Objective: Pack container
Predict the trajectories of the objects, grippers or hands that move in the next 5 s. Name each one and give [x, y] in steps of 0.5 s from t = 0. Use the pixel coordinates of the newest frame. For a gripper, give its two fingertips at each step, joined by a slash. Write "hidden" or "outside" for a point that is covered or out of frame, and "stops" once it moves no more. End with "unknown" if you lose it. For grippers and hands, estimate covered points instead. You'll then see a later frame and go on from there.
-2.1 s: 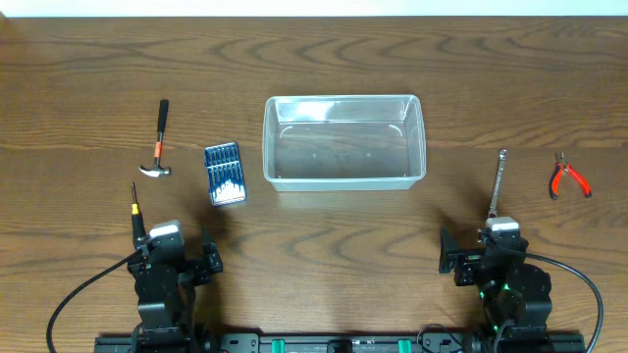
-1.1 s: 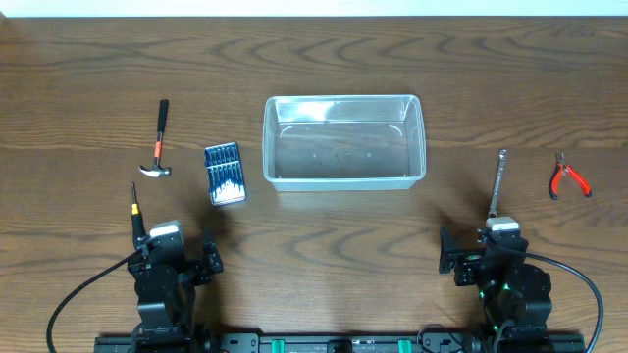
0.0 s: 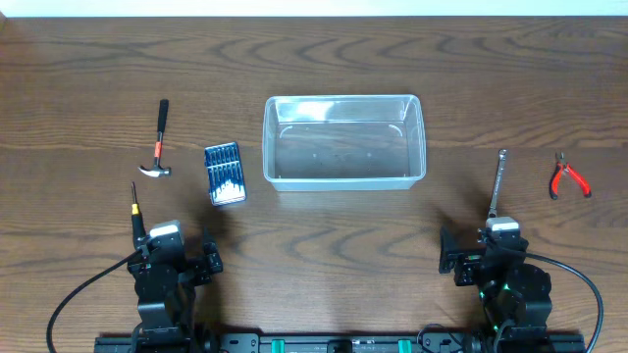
robot's left gripper: [154, 241]/[204, 230] [154, 241]/[204, 230] [155, 226]/[204, 214] [150, 189]/[202, 174] [154, 202]/[208, 187] [148, 206]/[204, 192] [147, 203]/[203, 189] [146, 200]/[203, 186] [146, 198]/[202, 184] stops
robot's right gripper: [444, 229]/[493, 225] [444, 229]/[493, 225] [443, 219]/[492, 215] [450, 198]/[502, 198] [491, 196]/[556, 206] [490, 168]/[546, 184] [497, 159]/[547, 176] [489, 163]/[536, 175] [481, 167]/[527, 178] [479, 172]/[523, 183] [472, 172]/[514, 182]

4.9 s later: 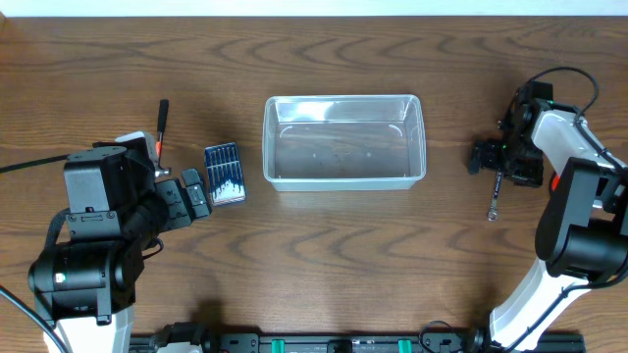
silver wrench: [498, 184] [498, 184] [496, 184] [492, 184] [492, 184] [492, 151] [442, 105] [379, 100] [353, 124] [345, 140] [346, 153]
robot's right gripper: [473, 173]/[516, 183] [477, 173]/[509, 181] [485, 175]/[500, 178] [492, 176]/[494, 177] [492, 176]/[494, 177] [496, 156]/[497, 156] [436, 81]/[438, 81] [358, 101]/[358, 99] [342, 124]/[342, 122] [336, 137]/[336, 135] [337, 147]/[338, 144]

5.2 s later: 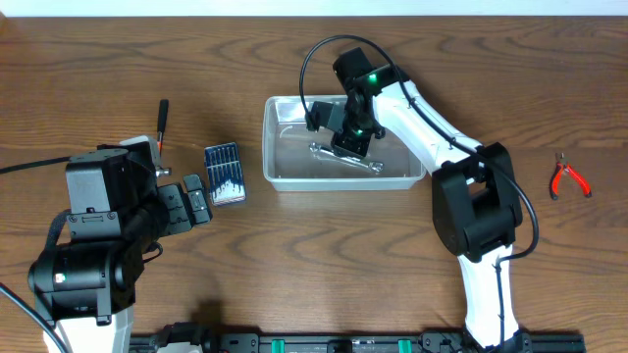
robot's right gripper: [338, 155]/[341, 147] [331, 142]/[339, 127] [486, 86]/[536, 92] [570, 152]/[619, 177] [543, 174]/[585, 193] [525, 186]/[564, 202] [533, 179]/[572, 196] [536, 166]/[573, 182] [533, 168]/[564, 181] [543, 174]/[550, 177] [546, 175]/[547, 175]

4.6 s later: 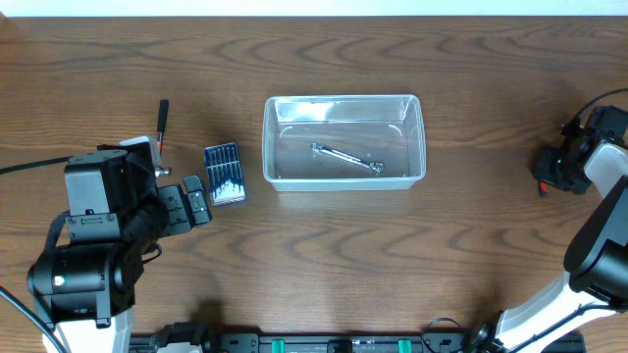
red-handled pliers: [558, 176] [559, 176] [482, 120] [400, 96] [344, 137] [345, 151] stops
robot's left gripper: [146, 198]/[203, 187] [146, 198]/[203, 187] [145, 198]/[203, 187] [145, 198]/[202, 187] [145, 198]/[202, 187] [145, 199]/[202, 187] [145, 200]/[203, 189] [117, 167]/[181, 152] [149, 154]/[202, 139] [174, 145]/[223, 139] [184, 164]/[230, 157]
robot's right gripper: [544, 174]/[549, 177] [544, 175]/[545, 175] [511, 111]/[512, 111] [368, 104]/[368, 104] [344, 148]/[344, 148] [340, 164]/[347, 151] [325, 145]/[345, 112] [471, 33]/[534, 28] [516, 69]/[573, 83] [502, 82]/[554, 95] [499, 80]/[551, 91]

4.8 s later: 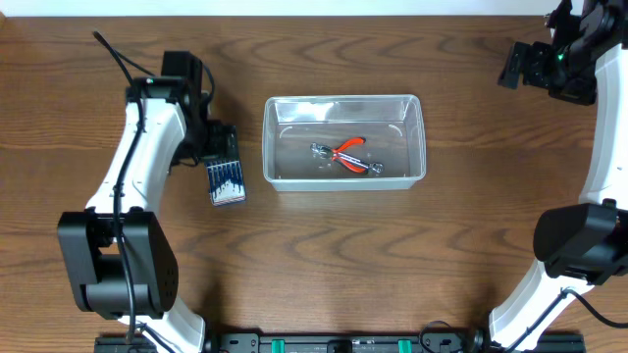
blue screwdriver set case: [225, 174] [225, 174] [225, 174] [225, 174] [225, 174] [225, 174] [225, 174] [225, 172] [227, 156] [235, 105] [326, 110]
robot's left gripper: [182, 161]/[229, 157] [193, 161]/[238, 155] [199, 170]/[242, 163] [203, 171]/[245, 163] [203, 179]/[245, 171] [204, 181]/[246, 173] [212, 183]/[242, 177] [214, 183]/[241, 177] [211, 165]/[239, 158] [226, 105]/[260, 106] [310, 98]/[330, 127]
robot's right gripper: [501, 81]/[553, 93] [493, 79]/[545, 88] stops

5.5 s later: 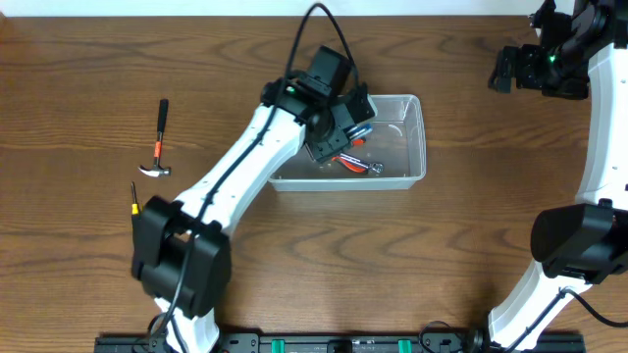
blue screwdriver set case: [339, 130] [331, 141] [316, 145] [302, 149] stops
robot's left gripper: [324, 122]/[338, 149] [317, 133]/[330, 159] [313, 130]/[330, 165] [230, 64]/[278, 103] [80, 152]/[131, 124] [121, 159]/[155, 121] [139, 189]/[167, 152] [147, 181]/[170, 140] [145, 174]/[169, 135] [146, 183]/[173, 148] [145, 186]/[172, 152]
robot's right gripper: [491, 84]/[543, 89] [491, 86]/[542, 92] [491, 87]/[542, 92] [491, 88]/[542, 92] [490, 88]/[542, 92] [490, 90]/[542, 95] [489, 101]/[541, 106] [489, 104]/[540, 109] [489, 106]/[540, 110] stops

